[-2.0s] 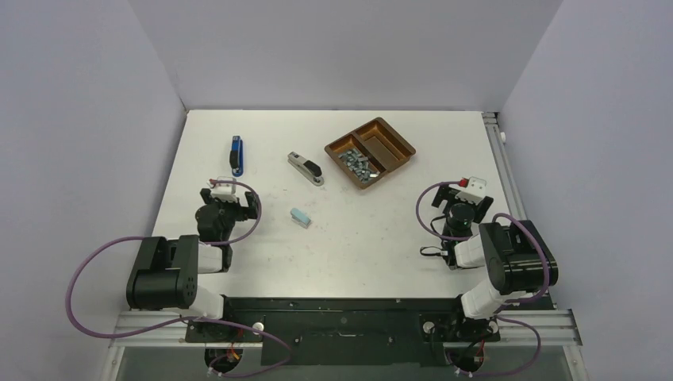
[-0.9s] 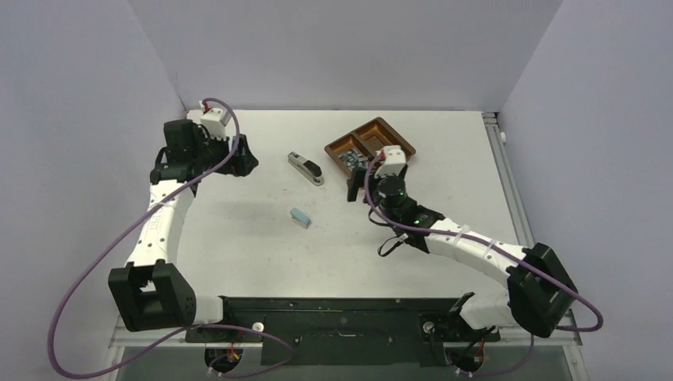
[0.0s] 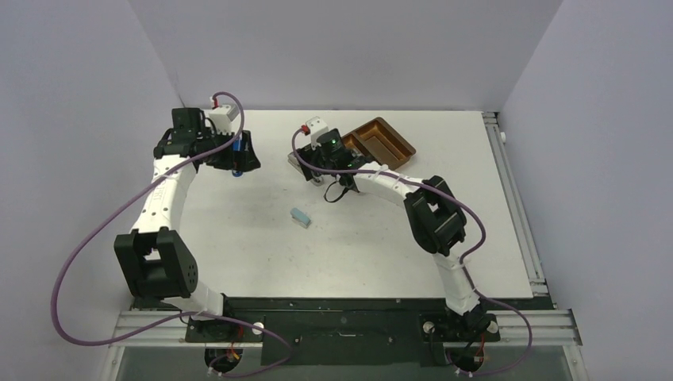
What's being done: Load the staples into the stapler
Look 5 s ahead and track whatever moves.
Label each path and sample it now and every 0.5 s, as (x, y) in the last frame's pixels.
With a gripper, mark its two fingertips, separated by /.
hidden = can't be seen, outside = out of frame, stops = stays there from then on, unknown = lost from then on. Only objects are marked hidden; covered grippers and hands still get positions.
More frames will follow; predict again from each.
grey and black stapler: (306, 168) (306, 168) (306, 168) (306, 168) (306, 168) (309, 177) (317, 202) (327, 217) (332, 219) hidden (341, 213)
robot's left gripper: (235, 161)/(260, 165) (243, 162)/(268, 170) (258, 162)/(280, 176) (264, 158)/(285, 173) (256, 158)/(279, 169) (251, 156)/(274, 167) (266, 168)/(283, 190) (309, 183)/(311, 214) (343, 207)/(329, 231) (340, 215)/(336, 221) (346, 206)/(341, 212)
robot's right gripper: (305, 168)/(330, 154) (307, 173)/(321, 165) (325, 199)/(334, 193) (319, 173)/(340, 164) (303, 170)/(321, 159) (304, 172)/(311, 168) (325, 210)/(332, 204) (336, 206)/(357, 195) (364, 230)/(383, 222) (364, 237)/(383, 228) (346, 232)/(365, 217)

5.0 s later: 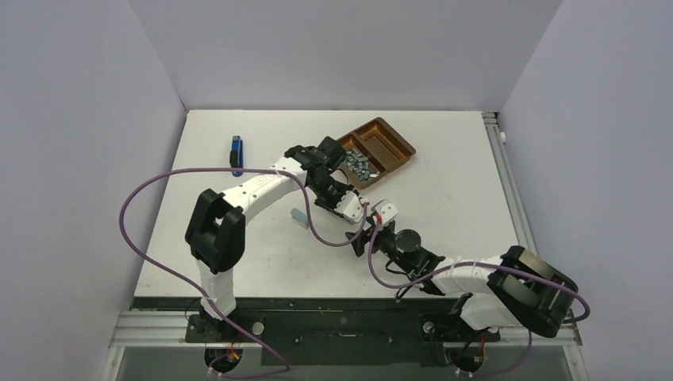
blue stapler: (237, 156) (237, 156) (237, 156) hidden hidden hidden (237, 156) (237, 156) (237, 156) (239, 158) (261, 199)
robot's left gripper: (345, 206)/(341, 213) (342, 208)/(337, 215) (339, 210)/(334, 217) (333, 197)/(329, 204) (311, 172)/(311, 175) (304, 166)/(304, 172) (283, 145)/(296, 168) (242, 125)/(268, 137) (227, 142)/(246, 145) (233, 163)/(241, 164) (249, 199)/(256, 200)
robot's right gripper: (346, 232)/(366, 217) (337, 228)/(352, 213) (337, 223)/(346, 214) (347, 234)/(356, 226) (349, 240)/(359, 233) (346, 239)/(356, 233) (339, 238)/(361, 228) (335, 226)/(364, 213) (335, 229)/(361, 217) stops

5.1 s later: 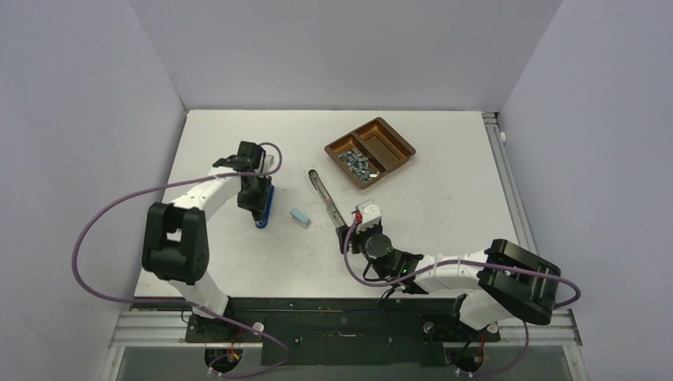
blue stapler: (264, 205) (272, 222) (272, 222) hidden (279, 227) (294, 236) (294, 238) hidden (291, 239) hidden hidden
robot's left gripper: (254, 210)/(262, 211) (264, 222)/(287, 223) (207, 159)/(237, 154) (201, 162)/(230, 157) (222, 176)/(246, 181) (275, 210)/(277, 239) (307, 232)/(297, 249) (309, 242)/(301, 251) (304, 236)/(299, 243) (302, 235)/(298, 242) (308, 235)/(304, 242)
robot's right gripper: (337, 228)/(358, 219) (324, 233)/(346, 220) (269, 235)/(293, 215) (260, 236)/(276, 222) (290, 243)/(297, 235) (308, 260)/(323, 242) (332, 263)/(346, 246) (327, 261)/(342, 244) (304, 255)/(318, 236) (296, 247)/(309, 228) (313, 261)/(325, 243)

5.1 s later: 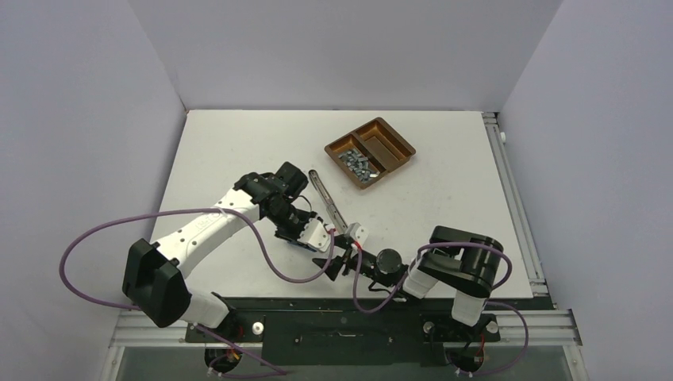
blue stapler: hidden hidden (306, 248) (273, 231) hidden hidden hidden hidden hidden (298, 248) (286, 248)
robot's left gripper: (308, 235)/(304, 242) (308, 235)/(304, 242) (305, 235)/(301, 242) (267, 216)/(265, 224) (292, 232)/(288, 240) (294, 238)/(289, 246) (297, 230)/(293, 238) (298, 232)/(293, 240) (283, 224)/(280, 232) (262, 220)/(261, 228) (248, 220)/(248, 228)
robot's right gripper: (312, 257)/(325, 238) (305, 242)/(313, 229) (313, 250)/(318, 242) (316, 256)/(319, 251) (298, 243)/(310, 221) (299, 253)/(309, 227) (293, 255)/(302, 227) (296, 244)/(302, 231) (309, 254)/(315, 241) stops

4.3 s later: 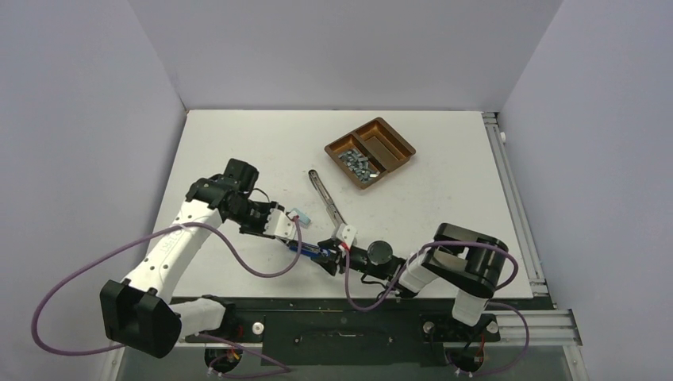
blue stapler: (304, 248) (292, 248) (280, 248) (270, 245) (268, 234) stops
robot's left gripper: (272, 222)/(270, 230) (251, 217)/(251, 226) (245, 206)/(252, 233) (239, 186)/(255, 210) (223, 164)/(247, 184) (202, 149)/(232, 162) (209, 155)/(238, 168) (228, 164)/(253, 181) (247, 170)/(268, 188) (275, 180)/(292, 200) (284, 196)/(298, 213)
robot's right gripper: (311, 255)/(317, 243) (313, 251)/(318, 242) (307, 257)/(310, 251) (291, 260)/(294, 254) (290, 263)/(305, 245) (271, 217)/(285, 200) (293, 217)/(304, 208) (298, 235)/(310, 227) (298, 219)/(309, 214) (312, 227)/(323, 223) (319, 235)/(331, 231)

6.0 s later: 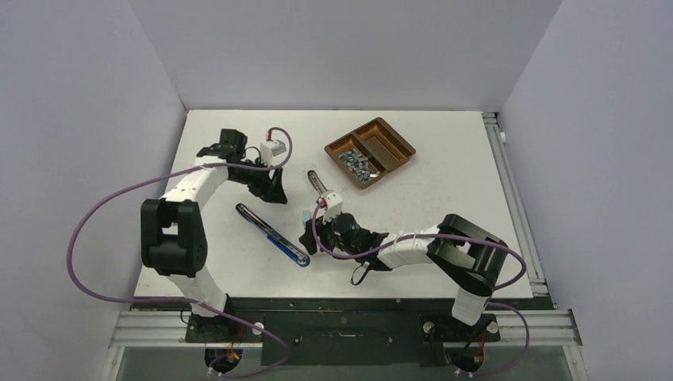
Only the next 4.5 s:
small light blue staple box: (307, 221) (308, 219) (311, 218) (313, 218) (313, 219) hidden hidden hidden hidden (297, 201)
robot's left gripper: (279, 195)/(288, 202) (269, 190)/(280, 201) (268, 194)/(281, 208) (290, 202)/(291, 229) (294, 191)/(291, 221) (287, 191)/(286, 222) (287, 191)/(286, 222) (299, 197)/(296, 227) (297, 188)/(313, 208) (297, 190)/(309, 202)
robot's right gripper: (301, 238)/(317, 229) (300, 230)/(315, 223) (305, 227)/(312, 224) (314, 228)/(317, 226) (310, 240)/(325, 228) (303, 229)/(316, 222) (313, 229)/(316, 227) (318, 228)/(322, 224) (333, 229)/(338, 226) (339, 223)/(343, 221)

